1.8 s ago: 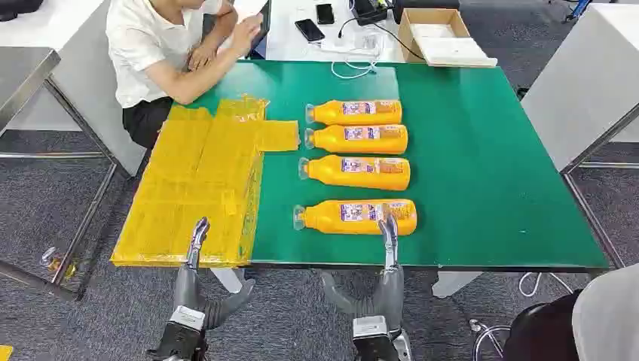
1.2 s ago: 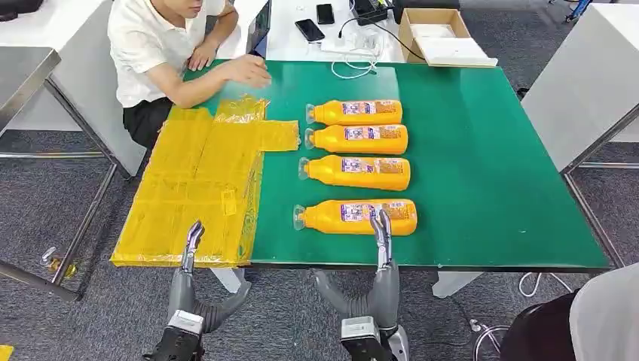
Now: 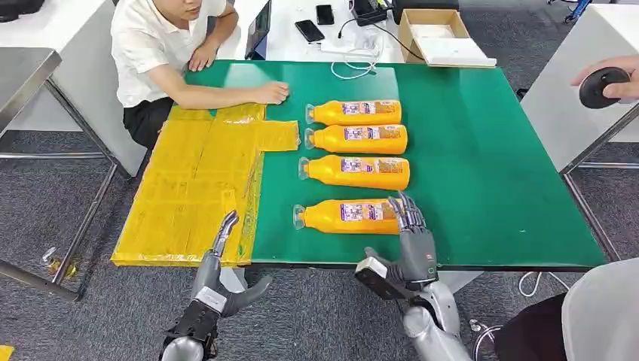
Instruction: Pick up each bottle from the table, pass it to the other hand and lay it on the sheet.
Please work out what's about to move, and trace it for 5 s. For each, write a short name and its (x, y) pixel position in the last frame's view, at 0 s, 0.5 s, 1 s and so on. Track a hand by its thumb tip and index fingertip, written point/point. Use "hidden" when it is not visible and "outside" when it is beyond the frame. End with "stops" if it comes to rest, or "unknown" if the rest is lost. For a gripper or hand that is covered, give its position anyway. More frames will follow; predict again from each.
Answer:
orange detergent bottle: (359, 216) (359, 216) (359, 216) (359, 216) (359, 216) (359, 216) (359, 216) (359, 216) (364, 215) (365, 214) (340, 219)
black and white handheld controller: (611, 88) (608, 88) (606, 88) (615, 97) (626, 98) (635, 96) (632, 115) (627, 127) (626, 128) (628, 119) hidden
left robot hand: (271, 278)/(236, 212) (276, 275)/(243, 208) (281, 272)/(251, 204) (283, 269)/(252, 201) (282, 264)/(250, 197) (280, 259)/(247, 193) (278, 259)/(245, 194) (276, 261)/(242, 197) (275, 261)/(240, 197) (276, 261)/(241, 198) (272, 264)/(244, 209)
right robot hand: (366, 249)/(390, 198) (361, 248)/(382, 197) (356, 247)/(374, 195) (362, 240)/(355, 190) (363, 237)/(352, 188) (365, 235)/(357, 188) (373, 234)/(369, 188) (378, 236)/(376, 192) (383, 237)/(385, 197) (381, 239)/(388, 201) (356, 251)/(362, 210)
human hand (operator) on the right: (604, 92)/(572, 83) (597, 95)/(571, 81) (590, 98)/(569, 78) (599, 108)/(581, 90) outside outside (628, 119)/(631, 98) (617, 131)/(619, 110) (617, 128)/(619, 110) (628, 117)/(629, 105) (630, 134)/(624, 139)

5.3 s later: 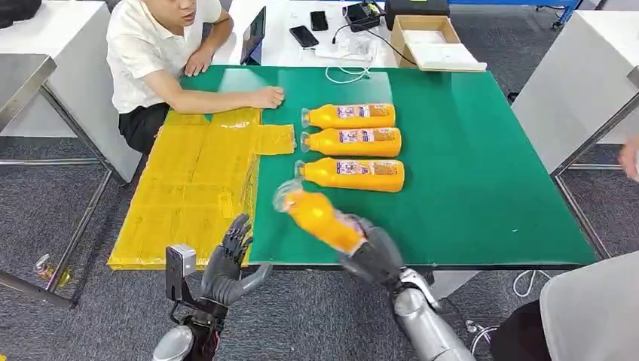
orange detergent bottle: (326, 222) (275, 237) (254, 247) (242, 244) (230, 240) (212, 231) (177, 209) (193, 195) (199, 203) (210, 209) (218, 218)
black and white handheld controller: hidden hidden hidden hidden hidden hidden (603, 89) (541, 119) (516, 136) (518, 142) (559, 115)
left robot hand: (270, 266)/(246, 215) (274, 262)/(243, 211) (272, 259)/(242, 207) (263, 252)/(243, 211) (250, 249)/(238, 218) (233, 241)/(210, 212) (200, 222)/(155, 195) (204, 216)/(182, 180) (221, 218)/(204, 181) (227, 230)/(227, 188) (233, 240)/(248, 192)
right robot hand: (341, 258)/(346, 215) (305, 266)/(301, 224) (285, 276)/(275, 233) (274, 279)/(260, 230) (268, 283)/(253, 226) (267, 295)/(260, 229) (272, 317)/(285, 234) (305, 299)/(305, 228) (309, 294)/(307, 226) (302, 291)/(295, 225) (295, 292)/(286, 225)
human hand (operator) on the right: (631, 144)/(621, 160) outside outside outside outside (634, 142)/(610, 156) (619, 63)/(568, 70) (544, 87)/(509, 91) (509, 108)/(476, 123) (508, 116)/(478, 140) (587, 94)/(529, 103)

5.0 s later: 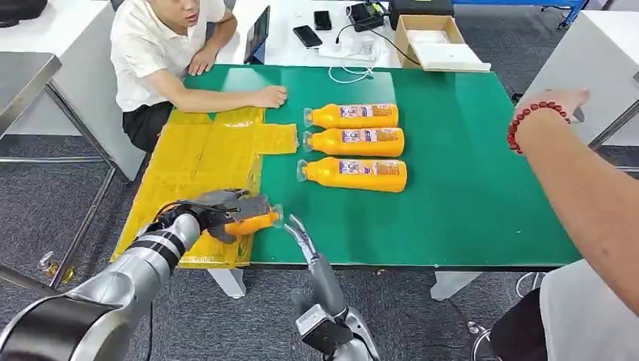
orange detergent bottle: (218, 218) (222, 227) (223, 228) (223, 228) (223, 228) (218, 185) (213, 141) (215, 107) (217, 95) stops
orange detergent bottle: (357, 173) (357, 173) (358, 173) (360, 185) (364, 216) stops
black and white handheld controller: (559, 115) (616, 81) (635, 85) hidden hidden hidden hidden (604, 65) (587, 67) (569, 77) (557, 92)
left robot hand: (233, 240)/(248, 192) (250, 242)/(261, 189) (264, 229)/(250, 170) (267, 222)/(246, 159) (267, 222)/(246, 158) (238, 232)/(203, 171) (209, 242)/(160, 185) (200, 248)/(144, 189) (217, 248)/(162, 183) (238, 245)/(191, 177) (257, 239)/(221, 173)
right robot hand: (295, 292)/(286, 225) (283, 300)/(271, 231) (289, 316)/(279, 239) (290, 320)/(279, 240) (290, 320)/(279, 240) (327, 298)/(331, 229) (365, 276)/(383, 217) (388, 264)/(408, 213) (392, 248)/(406, 198) (389, 235)/(402, 187) (387, 230)/(401, 186)
human hand (seated person's right) on the left: (282, 88)/(287, 96) (283, 88)/(288, 97) (281, 133)/(279, 146) (316, 182)/(312, 196) (318, 193)/(313, 214) (289, 156)/(285, 174) (260, 118)/(256, 134) (251, 97)/(246, 110) (259, 101)/(256, 113) (263, 112)/(262, 124) (263, 124)/(262, 134)
human hand (operator) on the right: (587, 94)/(529, 103) (622, 54)/(583, 62) (636, 42)/(606, 58) outside outside outside outside (594, 69)/(566, 59) (575, 72)/(551, 64) (554, 84)/(537, 73) (539, 102)/(531, 83)

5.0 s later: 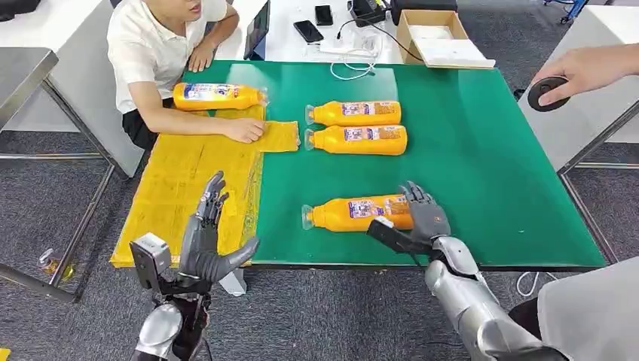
orange detergent bottle: (365, 212) (365, 212) (362, 212) (362, 212) (364, 213) (361, 216) (320, 218) (278, 227) (244, 237) (237, 238) (226, 239)
black and white handheld controller: (557, 92) (546, 96) (551, 100) (597, 67) (632, 65) (635, 78) hidden hidden hidden hidden hidden
left robot hand: (257, 239)/(221, 173) (272, 243)/(245, 171) (281, 243)/(256, 168) (283, 243)/(261, 168) (274, 245)/(249, 174) (237, 256)/(196, 199) (251, 273)/(216, 213) (274, 277)/(247, 213) (274, 262)/(250, 195) (269, 255)/(246, 189) (259, 254)/(245, 200)
right robot hand: (387, 230)/(401, 186) (394, 229)/(401, 188) (394, 229)/(396, 193) (397, 230)/(397, 195) (397, 234)/(399, 198) (384, 251)/(394, 208) (346, 253)/(355, 205) (309, 259)/(313, 208) (277, 269)/(277, 216) (270, 273)/(267, 218) (263, 275)/(260, 220)
human hand (operator) on the right: (539, 102)/(531, 83) (531, 106)/(522, 89) (536, 107)/(526, 92) (584, 60)/(581, 77) (633, 50)/(615, 61) (635, 65)/(624, 77) (636, 117)/(625, 136) (636, 175)/(625, 198) (637, 205)/(629, 226) (637, 207)/(629, 227) outside

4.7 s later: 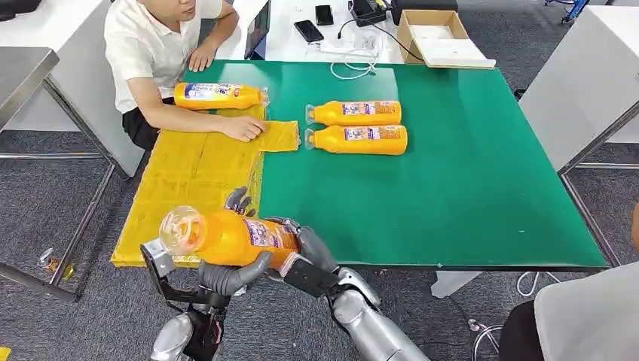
orange detergent bottle: (236, 238) (220, 239) (220, 246) (193, 233) (176, 221) (197, 212) (214, 206) stops
black and white handheld controller: hidden hidden hidden hidden hidden hidden (519, 154) (517, 153) (515, 152) (561, 118) hidden
left robot hand: (268, 254)/(245, 188) (253, 254)/(246, 208) (255, 265)/(238, 218) (229, 245)/(209, 209) (210, 229)/(189, 199) (216, 227)/(203, 189) (222, 226)/(215, 182) (223, 227)/(220, 184) (224, 229)/(224, 186) (248, 221)/(240, 180) (246, 212)/(223, 167)
right robot hand: (269, 273)/(266, 218) (259, 276)/(257, 220) (251, 286)/(250, 216) (261, 296)/(253, 234) (269, 304)/(256, 247) (269, 305)/(252, 246) (270, 304)/(251, 243) (276, 301)/(255, 237) (282, 297)/(260, 231) (280, 299)/(259, 232) (286, 303)/(266, 234)
human hand (operator) on the right: (637, 207)/(633, 227) outside outside outside outside outside (526, 121)/(481, 131) (534, 122)/(482, 135) (543, 124)/(483, 139) (598, 89)/(522, 106) outside

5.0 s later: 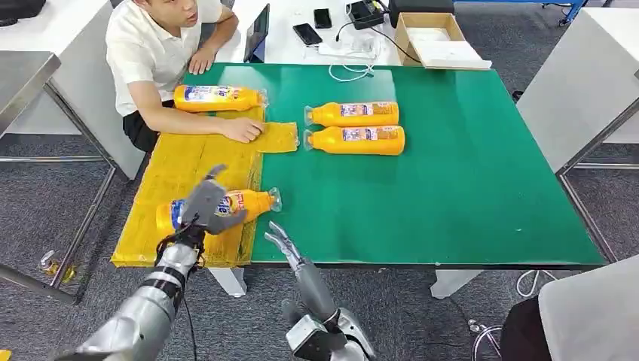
orange detergent bottle: (215, 209) (213, 210) (213, 210) (213, 210) (213, 210) (213, 155) (216, 117) (214, 126) (217, 117) stops
orange detergent bottle: (359, 140) (359, 140) (362, 166) (364, 193) (365, 208) (365, 208) (365, 208) (365, 208) (365, 207) (368, 202) (374, 195)
black and white handheld controller: hidden hidden hidden hidden hidden (597, 88) (576, 97) (574, 103) (571, 110) (568, 118) (589, 103)
left robot hand: (246, 212)/(223, 167) (190, 179)/(110, 135) (201, 209)/(132, 158) (213, 240)/(154, 181) (230, 261)/(182, 193) (247, 261)/(206, 189) (262, 251)/(225, 180) (276, 244)/(241, 173) (278, 246)/(246, 174) (281, 247)/(251, 176) (283, 246)/(254, 175)
right robot hand: (286, 303)/(266, 234) (281, 313)/(280, 236) (319, 289)/(343, 221) (357, 264)/(405, 206) (389, 243)/(436, 193) (396, 239)/(419, 189) (387, 235)/(400, 183) (376, 230)/(384, 179) (382, 227)/(388, 180) (389, 224)/(394, 184) (395, 222)/(401, 187)
human hand (seated person's right) on the left: (262, 124)/(261, 133) (263, 123)/(262, 132) (284, 146)/(281, 160) (306, 170)/(300, 189) (287, 189)/(277, 208) (252, 148)/(241, 163) (248, 122)/(244, 135) (234, 133)/(237, 147) (241, 116)/(242, 130) (246, 122)/(244, 134) (246, 147)/(242, 156)
human hand (operator) on the right: outside outside outside outside outside (587, 93)/(564, 81) (562, 102)/(545, 88) (557, 109)/(547, 89) (553, 116)/(548, 96) (549, 123)/(548, 103) (581, 97)/(568, 89)

